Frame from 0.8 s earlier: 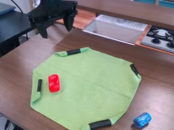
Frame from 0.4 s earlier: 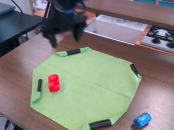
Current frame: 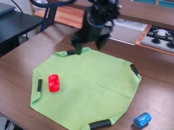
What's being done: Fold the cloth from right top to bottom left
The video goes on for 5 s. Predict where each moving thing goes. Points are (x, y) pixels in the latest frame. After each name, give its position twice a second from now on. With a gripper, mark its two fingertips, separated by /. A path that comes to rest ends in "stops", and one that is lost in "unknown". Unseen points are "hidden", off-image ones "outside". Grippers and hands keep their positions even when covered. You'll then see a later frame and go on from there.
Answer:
green cloth with black taped corners: (84, 88) (84, 88) (84, 88) (84, 88) (84, 88) (84, 88) (84, 88) (82, 88) (75, 89) (70, 88) (66, 87)
black robot gripper: (79, 55)/(99, 50) (98, 58)/(117, 54) (114, 62)/(132, 58) (125, 66)/(142, 64) (128, 69)/(142, 67) (131, 71)/(140, 70) (135, 74)/(137, 74) (124, 61)/(126, 61) (95, 61)/(98, 61) (69, 61)/(72, 60) (53, 60)/(56, 60)

